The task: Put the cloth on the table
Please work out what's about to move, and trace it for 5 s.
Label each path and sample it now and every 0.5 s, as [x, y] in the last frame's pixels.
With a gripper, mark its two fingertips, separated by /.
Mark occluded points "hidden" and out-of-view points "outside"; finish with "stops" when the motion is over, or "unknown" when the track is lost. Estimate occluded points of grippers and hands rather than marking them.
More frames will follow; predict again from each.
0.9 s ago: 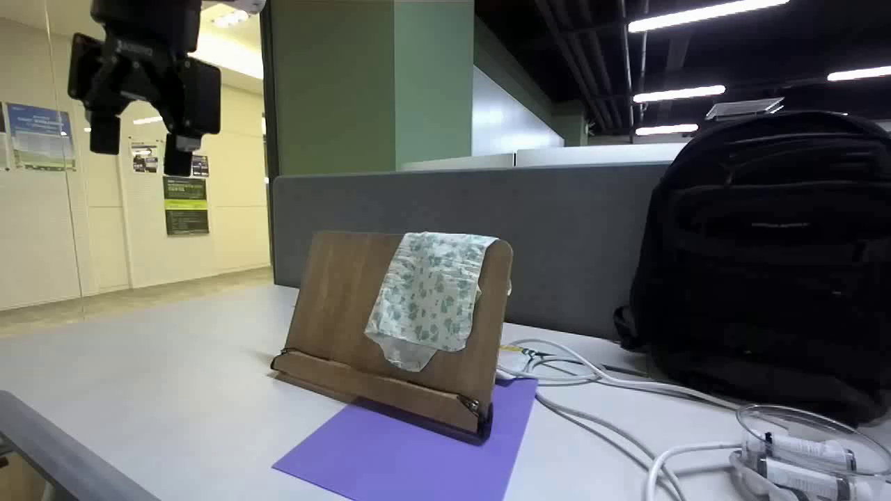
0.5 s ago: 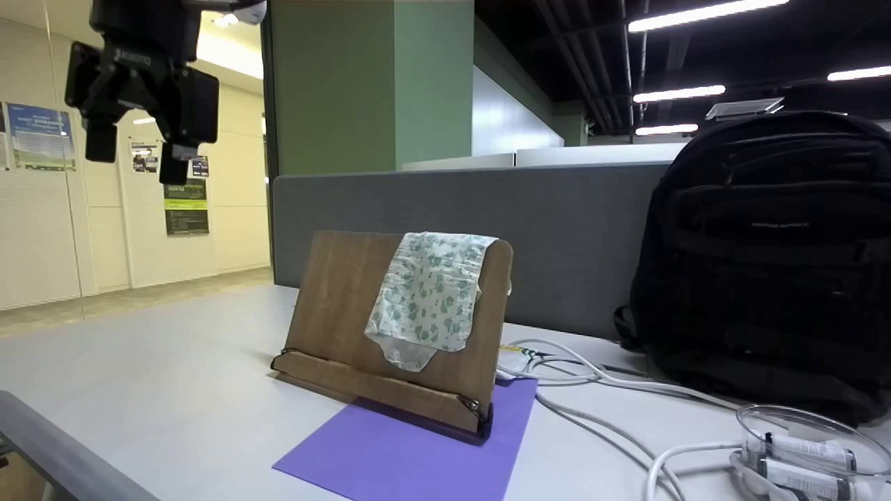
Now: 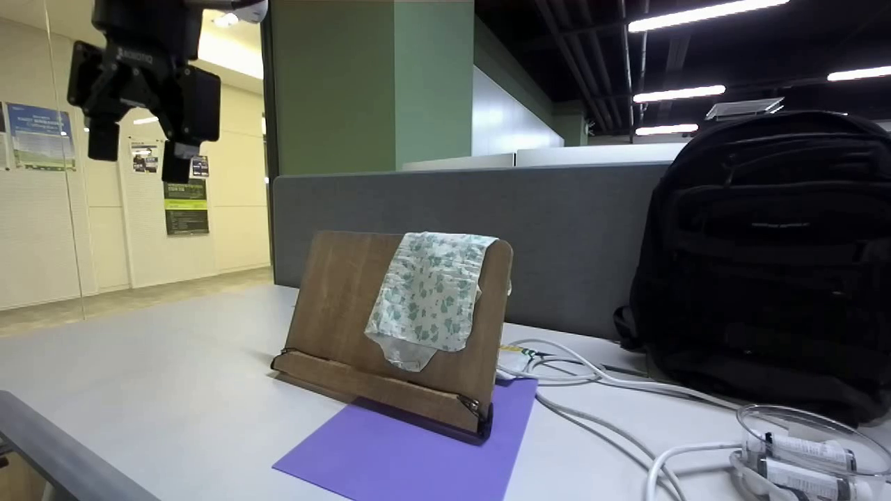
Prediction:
white cloth with green floral print: [429, 296] [429, 296] [429, 296] [429, 296] [429, 296] [429, 296] [429, 296] [429, 296] [424, 297] [412, 298] [382, 308]
gripper: [175, 180]/[107, 159] [271, 154]/[207, 151] [364, 161]/[299, 166] [367, 164]/[302, 169] [406, 162]/[338, 168] [469, 176]/[399, 181] [503, 216]/[437, 220] [504, 249]/[444, 249] [480, 256]/[438, 257] [449, 250]/[437, 250] [387, 246]/[386, 246]

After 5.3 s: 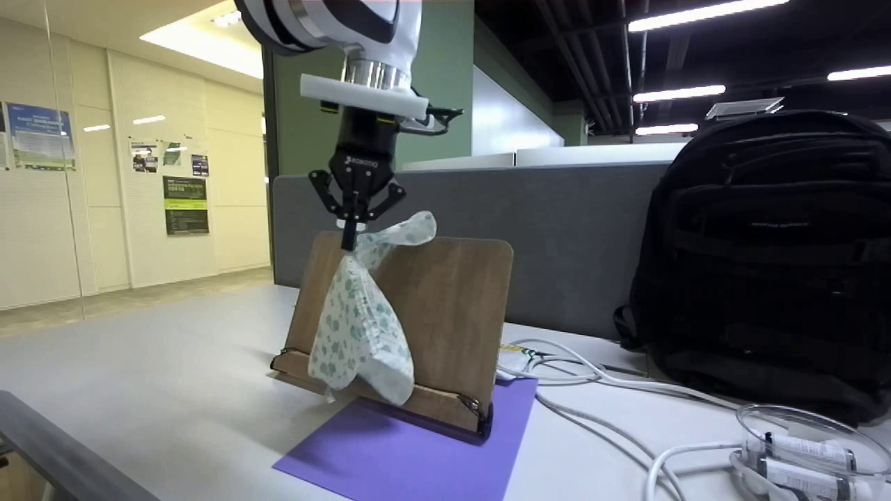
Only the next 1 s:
white cloth with green floral print: [362, 316] [298, 403] [277, 437]
gripper: [348, 251]/[347, 250] [281, 266]/[278, 265] [301, 272]/[260, 259]

